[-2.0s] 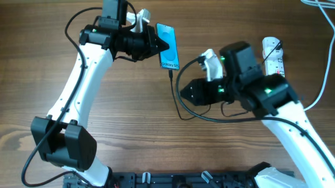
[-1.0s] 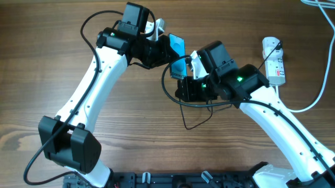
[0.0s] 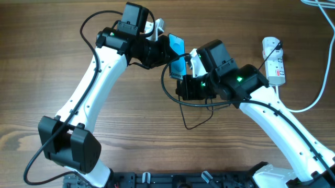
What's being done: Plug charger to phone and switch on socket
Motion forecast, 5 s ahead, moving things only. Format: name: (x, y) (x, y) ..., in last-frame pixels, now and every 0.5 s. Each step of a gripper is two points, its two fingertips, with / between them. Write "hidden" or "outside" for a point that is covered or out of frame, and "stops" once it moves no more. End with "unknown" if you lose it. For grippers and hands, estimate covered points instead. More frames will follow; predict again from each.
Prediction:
blue-screen smartphone: (177, 57) (177, 58) (178, 62) (187, 58) (184, 49) (177, 55) (178, 66) (181, 70) (181, 73) (182, 75) (184, 78)
black charger cable: (212, 103) (212, 103) (211, 97) (211, 92) (209, 88) (209, 89) (211, 92) (213, 94) (215, 96) stops
robot's left gripper: (178, 59)/(178, 59) (177, 60)/(177, 60) (167, 63)/(167, 63) (191, 57)/(191, 57) (179, 45)/(179, 45) (175, 57)/(176, 57) (177, 67)/(177, 67) (183, 71)/(183, 71) (181, 75)/(183, 74) (175, 80)/(183, 77) (150, 77)/(166, 71)
robot's right gripper: (178, 91)/(178, 91) (175, 89)/(180, 89) (176, 94)/(200, 94) (232, 78)/(258, 87) (230, 83)/(256, 92) (230, 80)/(255, 89) (230, 79)/(255, 87) (230, 79)/(255, 87) (230, 79)/(255, 87) (230, 79)/(255, 87) (236, 76)/(263, 86)

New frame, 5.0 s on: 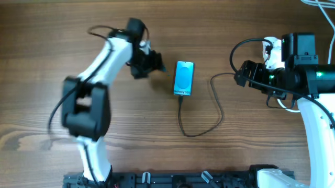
robot's left gripper: (150, 77)/(166, 71) (92, 70)/(123, 62) stops
robot's right gripper: (236, 76)/(263, 86) (275, 56)/(301, 72) (308, 50)/(326, 71) (289, 61)/(306, 79) (285, 60)/(300, 79) (283, 60)/(298, 78) (283, 60)/(297, 79) (279, 61)/(294, 79) (292, 70)/(309, 92) (259, 76)/(283, 91) (253, 107)/(278, 120)

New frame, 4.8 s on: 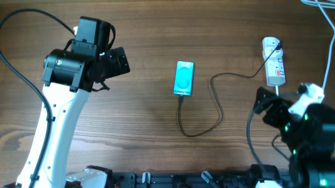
robot's right gripper: (259, 90)/(285, 102) (251, 110)/(275, 123) (249, 105)/(276, 112) (233, 104)/(262, 94) (229, 102)/(258, 91) (228, 103)/(255, 93) (231, 101)/(259, 93) (233, 99)/(262, 93) stops

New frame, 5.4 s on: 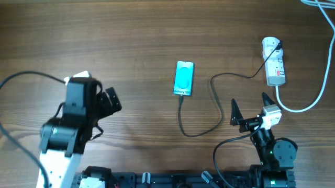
robot's left gripper: (86, 105)/(114, 95) (99, 92)/(125, 91) (99, 98)/(125, 101) (97, 94)/(123, 99) (92, 99)/(120, 100) (90, 100)/(118, 100) stops

